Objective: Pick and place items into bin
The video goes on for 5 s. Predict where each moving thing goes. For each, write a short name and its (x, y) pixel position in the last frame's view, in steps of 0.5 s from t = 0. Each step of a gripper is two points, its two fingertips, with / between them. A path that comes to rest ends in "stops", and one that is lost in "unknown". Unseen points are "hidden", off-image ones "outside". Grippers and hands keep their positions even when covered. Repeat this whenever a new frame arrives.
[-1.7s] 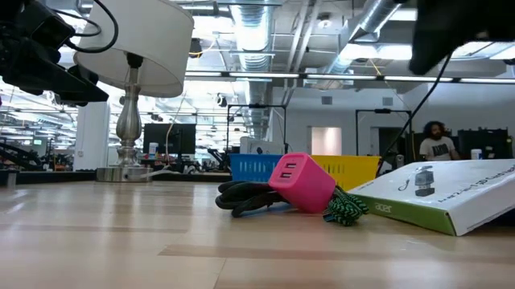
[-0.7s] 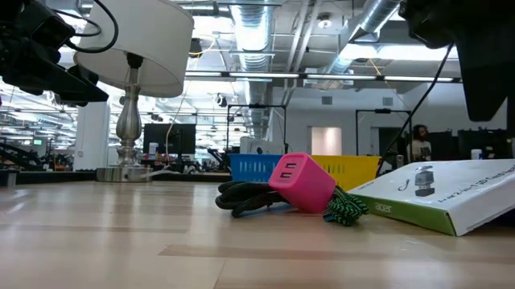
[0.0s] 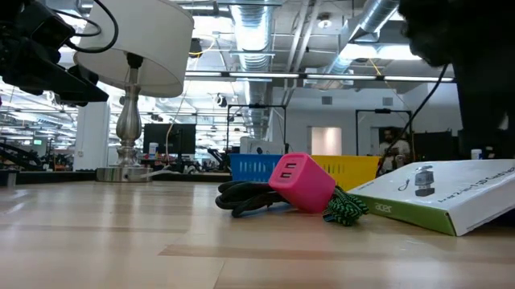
white and green Acer box: (453, 193) (450, 191) (447, 189) (442, 185) (444, 171) (436, 150) (394, 112) (362, 114) (330, 116) (304, 127) (291, 139)
small white box: (262, 151) (262, 151) (262, 151) (262, 151) (262, 151) (262, 151) (262, 151) (262, 151) (262, 151) (257, 150) (250, 148)
robot's right gripper: (479, 144)/outside (487, 159)/outside (484, 179)/outside (487, 180)/(511, 194) (490, 179)/(499, 184) (492, 138)/(493, 140) (415, 88)/(416, 89) (340, 76)/(341, 77) (321, 100)/(322, 101) (323, 117)/(324, 118) (299, 135)/(300, 136)

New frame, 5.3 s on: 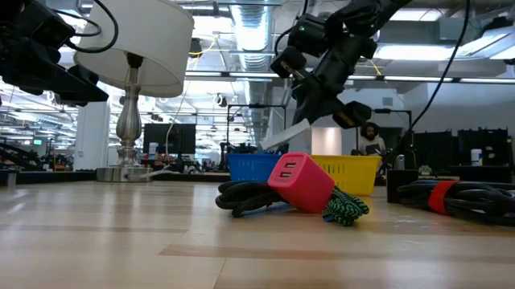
robot's right gripper: (296, 130)/(297, 131) (294, 130)/(300, 135) (274, 115)/(288, 129) (308, 65)/(316, 85) (361, 67)/(364, 75) (398, 97)/(402, 102) (438, 127)/(442, 121) (426, 144)/(432, 135) (451, 167)/(451, 158) (460, 177)/(448, 170) (440, 176)/(433, 168)

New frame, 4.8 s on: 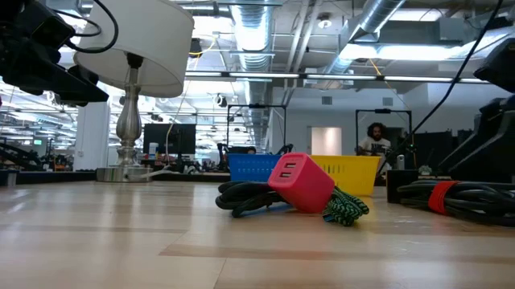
black power adapter: (402, 186) (402, 186) (402, 186) (401, 186) (401, 186) (396, 182) (378, 162) (359, 141) (344, 124) hidden hidden
robot's right gripper: (450, 177)/(441, 169) (433, 177)/(426, 168) (425, 183)/(418, 174) (415, 192)/(406, 186) (406, 193)/(397, 186) (403, 189)/(397, 186) (386, 145)/(382, 145) (351, 114)/(354, 115) (342, 125)/(346, 126) (339, 116)/(344, 120) (355, 64)/(340, 76)

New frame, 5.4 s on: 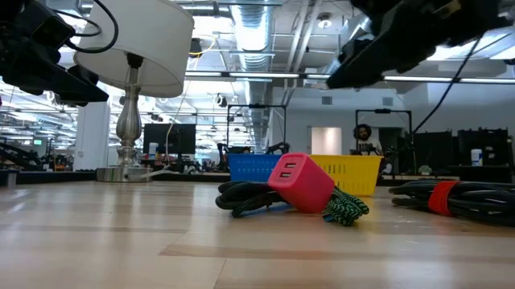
pink USB charger: (302, 183) (302, 183) (302, 183) (302, 183) (303, 186) (306, 189) (308, 192) (310, 193) (314, 192) (319, 190) (322, 167)
green braided cable: (341, 205) (341, 205) (341, 205) (341, 205) (347, 205) (354, 205) (361, 205) (365, 205) (368, 206) (374, 206) (377, 206)
robot's right gripper: (348, 74)/(329, 84) (336, 112)/(310, 114) (353, 143)/(308, 145) (343, 137)/(298, 138) (340, 157)/(293, 157) (329, 156)/(287, 156) (326, 161)/(287, 162) (324, 184)/(288, 187) (320, 187)/(296, 191) (322, 185)/(298, 189) (327, 152)/(304, 157)

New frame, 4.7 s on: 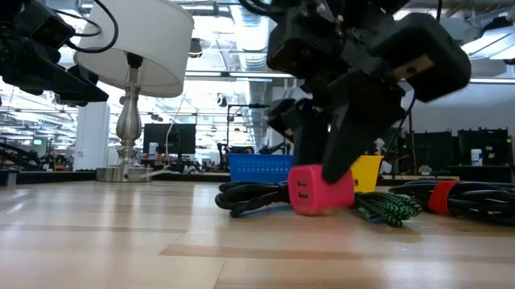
pink USB charger: (321, 189) (322, 153) (327, 138) hidden hidden hidden hidden hidden hidden hidden hidden
robot's right gripper: (327, 177)/(302, 182) (326, 149)/(307, 149) (331, 140)/(320, 135) (331, 144)/(319, 137) (390, 138)/(377, 132) (404, 126)/(399, 117) (460, 184)/(471, 171) (474, 229)/(492, 224) (404, 179)/(408, 179) (356, 78)/(358, 79) (330, 70)/(332, 70)

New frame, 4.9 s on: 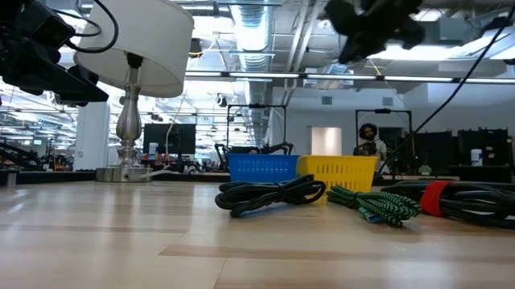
green braided cable: (377, 206) (377, 206) (377, 206) (377, 206) (374, 205) (361, 204) stops
black cable with red strap: (456, 202) (456, 202) (456, 202) (456, 202) (456, 202) (453, 200) (451, 198) (428, 180) (349, 86) (313, 68) (307, 100)
robot's right gripper: (343, 63)/(344, 63) (305, 118)/(309, 118) (302, 126)/(315, 125) (342, 101)/(355, 106) (386, 150)/(404, 157) (388, 228)/(407, 226) (394, 214)/(398, 214) (353, 184)/(358, 185) (287, 60)/(291, 61) (298, 66)/(301, 66) (288, 106)/(291, 106)

